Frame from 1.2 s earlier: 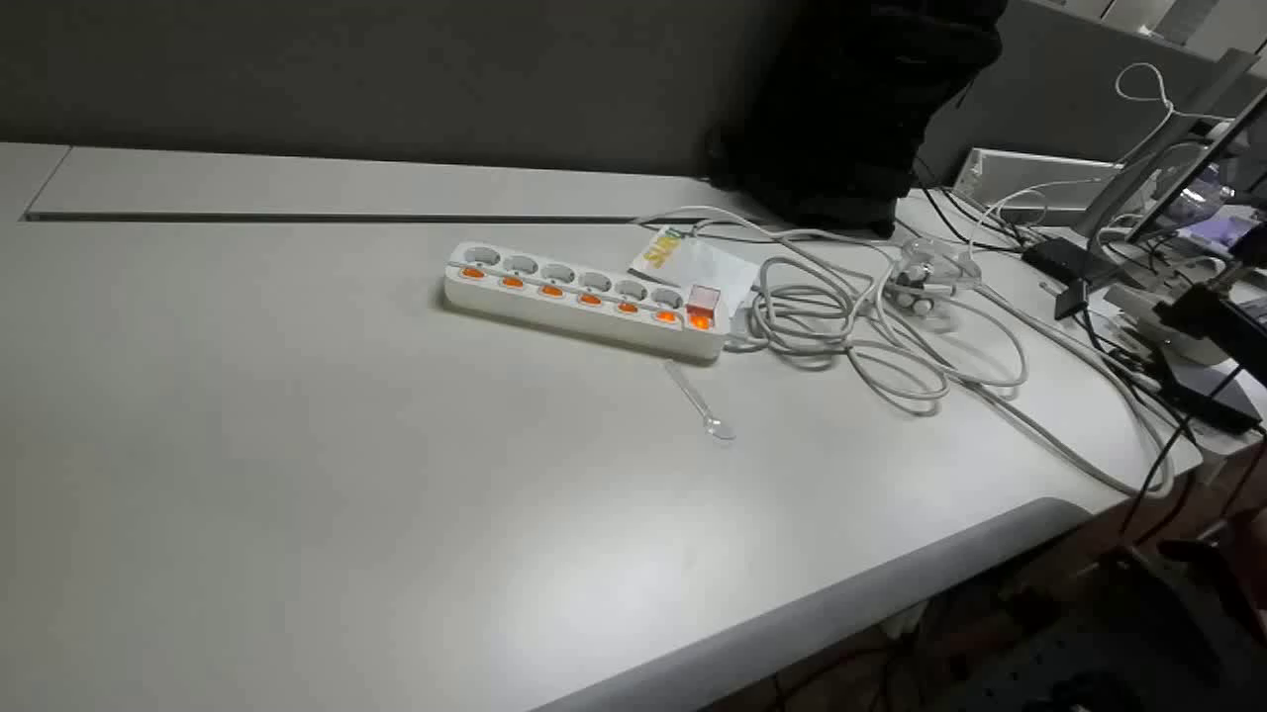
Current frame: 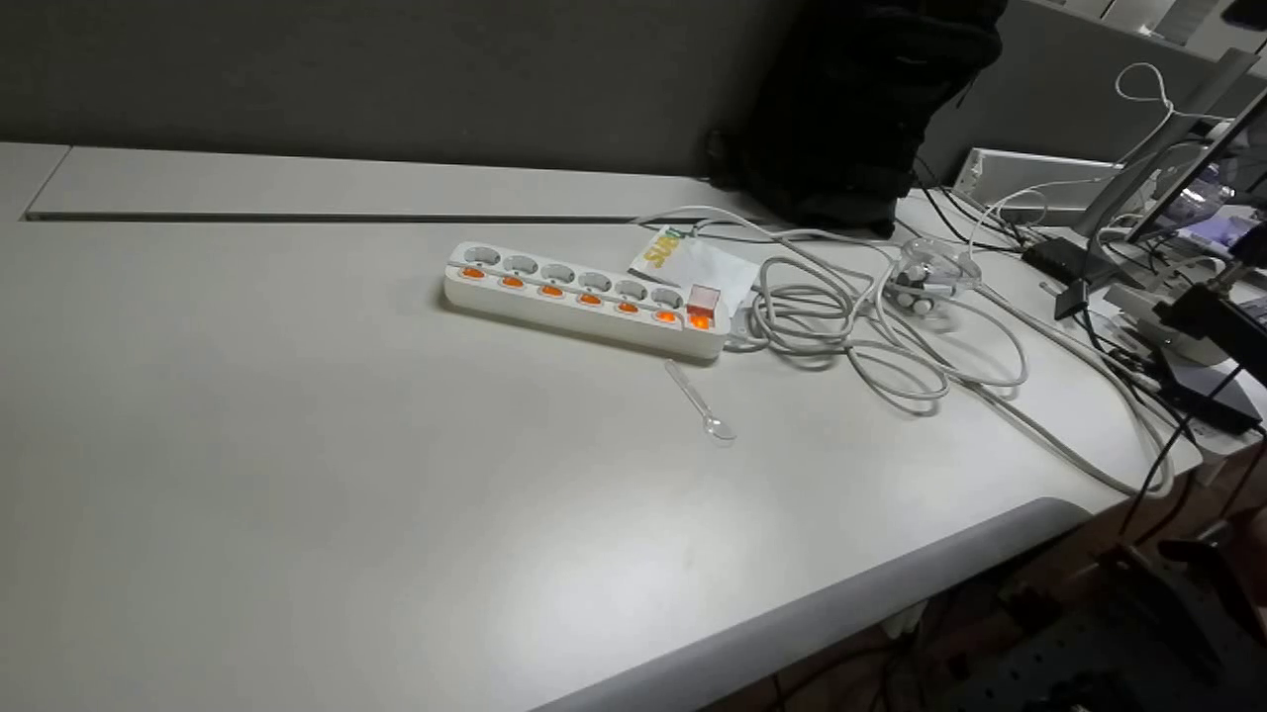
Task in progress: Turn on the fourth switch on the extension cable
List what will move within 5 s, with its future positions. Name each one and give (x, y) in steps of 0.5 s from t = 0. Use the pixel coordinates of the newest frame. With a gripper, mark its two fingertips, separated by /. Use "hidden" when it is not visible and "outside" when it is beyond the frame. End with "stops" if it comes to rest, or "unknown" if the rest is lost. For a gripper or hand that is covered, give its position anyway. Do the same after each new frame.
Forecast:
black robot gripper: outside (929, 35)/(1011, 77) (747, 78)/(861, 132) (703, 96)/(814, 141) (648, 117)/(754, 153) (594, 175)/(676, 198) (602, 225)/(632, 235) (599, 243)/(608, 246) (593, 262)/(601, 264) (586, 274)/(594, 276) (581, 285)/(589, 287)

